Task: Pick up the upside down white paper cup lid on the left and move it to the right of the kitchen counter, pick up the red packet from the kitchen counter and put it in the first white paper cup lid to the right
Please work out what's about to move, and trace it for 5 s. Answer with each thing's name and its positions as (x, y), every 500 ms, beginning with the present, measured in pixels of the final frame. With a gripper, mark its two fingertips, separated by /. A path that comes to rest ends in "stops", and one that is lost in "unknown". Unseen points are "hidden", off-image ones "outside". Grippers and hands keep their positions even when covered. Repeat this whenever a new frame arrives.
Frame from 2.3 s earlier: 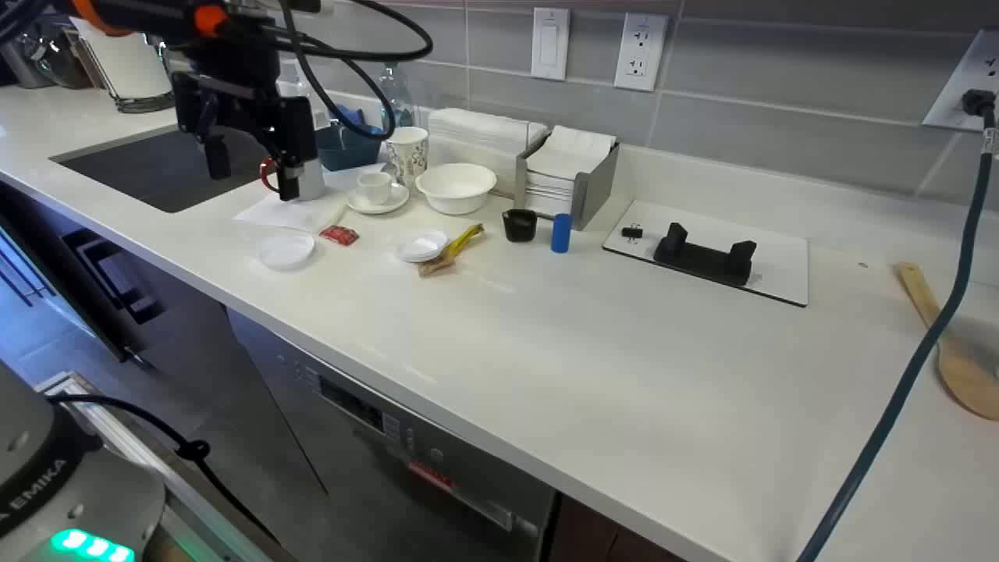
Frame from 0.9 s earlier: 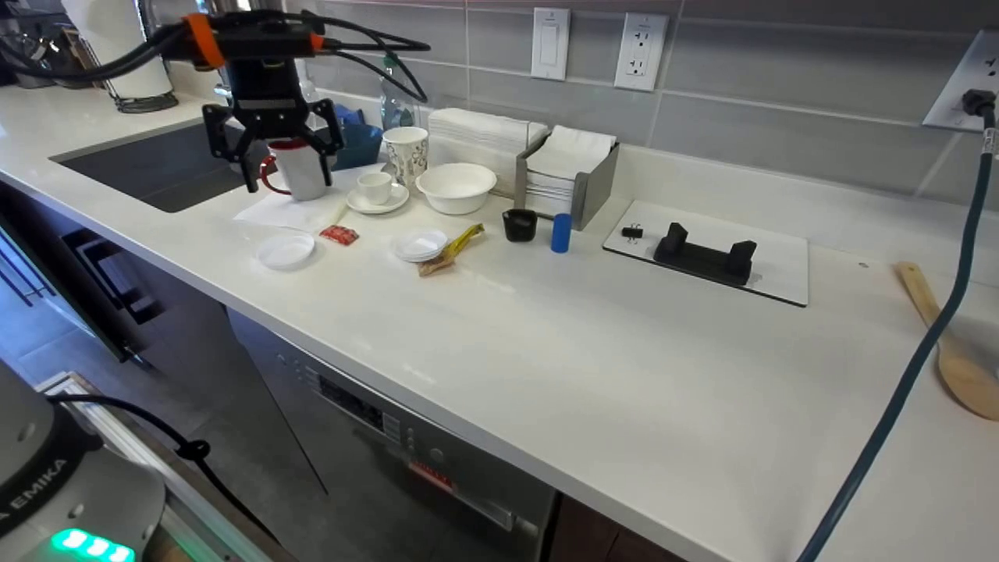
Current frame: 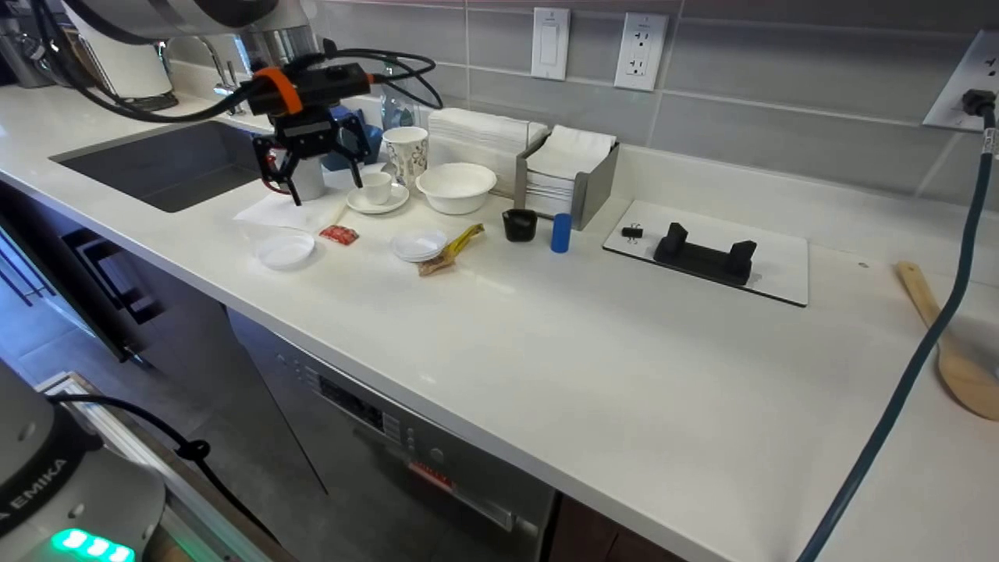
gripper: (358, 187)/(302, 203) (360, 210)/(312, 228) (348, 230)/(324, 239) (353, 224)/(324, 237) (355, 221)/(326, 236) (362, 218)/(332, 233) (356, 219)/(322, 234) (334, 226)/(296, 238) (321, 231)/(281, 240) (309, 243)/(292, 247) (295, 244)/(294, 244)

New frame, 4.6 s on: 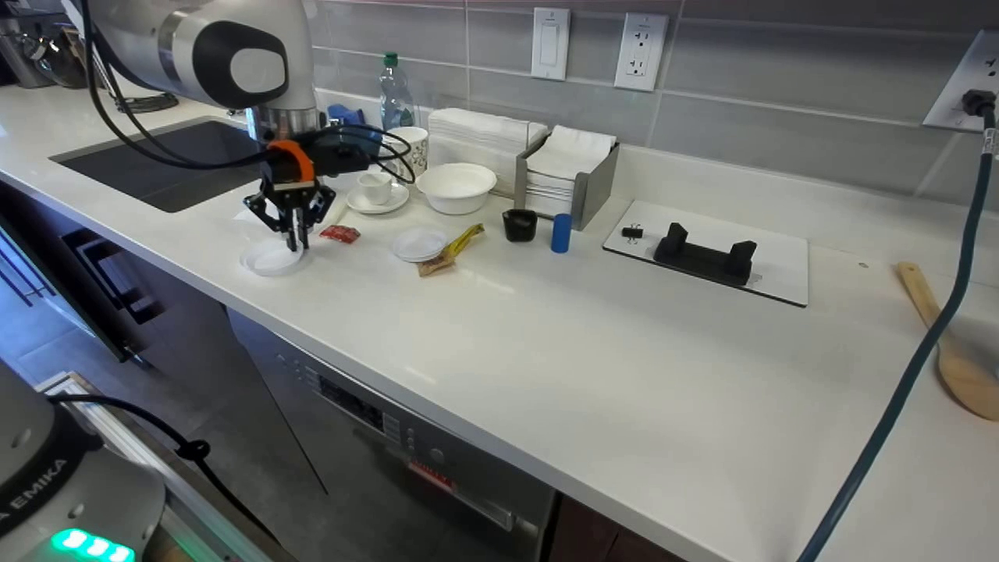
white paper cup lid: (273, 256) (276, 254) (315, 257) (352, 265) (357, 257) (438, 244) (528, 256) (584, 270) (595, 279) stops
gripper: (305, 246)/(293, 249) (295, 237)/(294, 237) (328, 220)/(327, 220) (388, 269)/(386, 268) (383, 264)/(382, 263) (477, 251)/(475, 250) (560, 269)/(559, 268) (602, 287)/(601, 284) (606, 276)/(601, 245) (616, 293)/(582, 244) (504, 249)/(460, 216)

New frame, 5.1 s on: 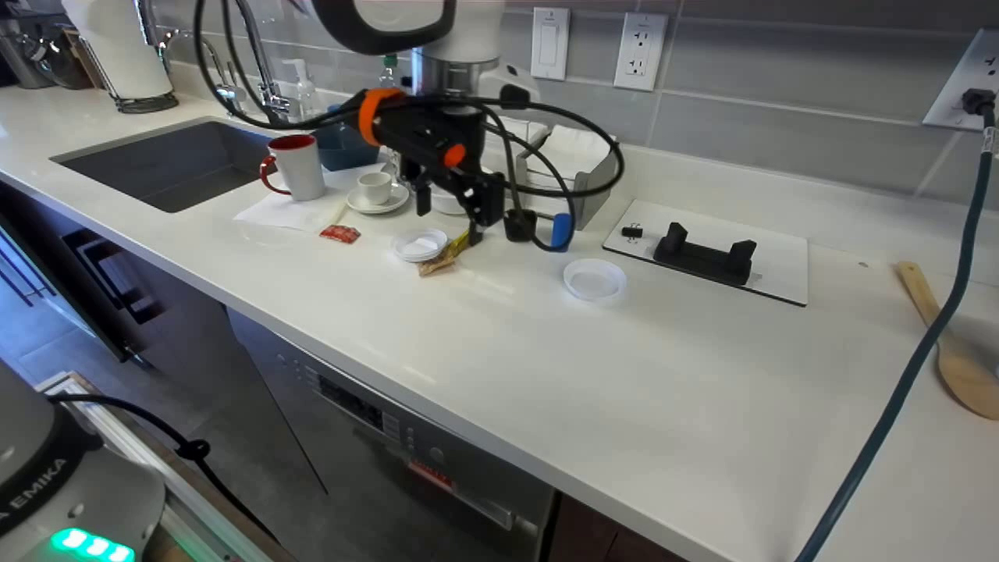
red packet: (340, 234) (340, 234) (340, 234) (340, 234) (340, 234) (340, 234) (340, 234) (343, 230) (349, 222) (376, 218) (397, 229)
gripper: (471, 242)/(424, 215) (408, 234)/(356, 220) (401, 228)/(345, 218) (365, 198)/(308, 201) (369, 206)/(316, 219) (366, 211)/(326, 230) (354, 227)/(338, 236) (348, 233)/(345, 234) (348, 224)/(346, 224) (385, 223)/(382, 224) (401, 234)/(398, 235)

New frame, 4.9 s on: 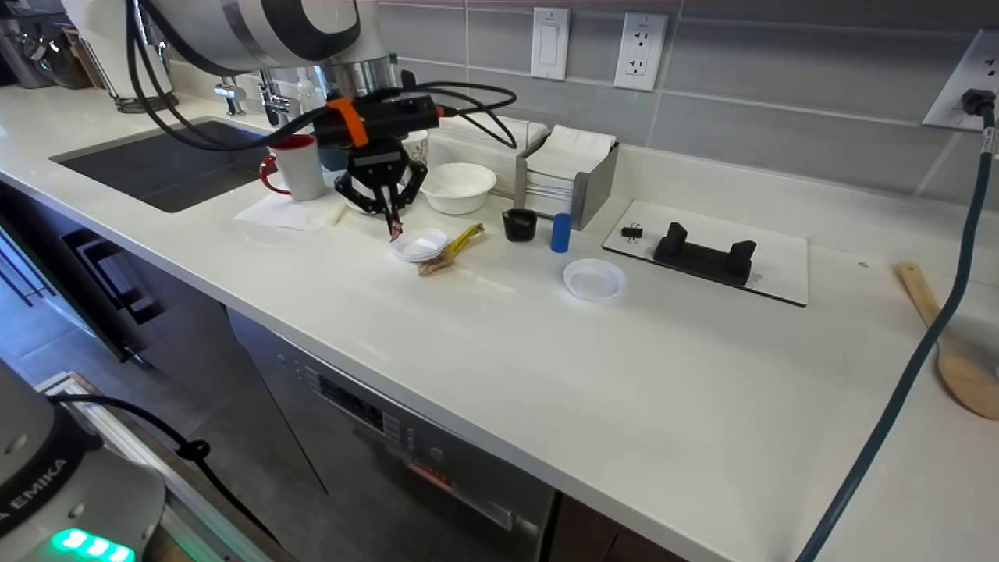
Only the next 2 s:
red packet: (395, 228) (405, 231) (411, 234) (414, 238) (416, 242)
gripper: (398, 232)/(395, 233) (409, 237)/(406, 238) (419, 240)/(415, 241) (431, 227)/(401, 234) (423, 198)/(366, 201)

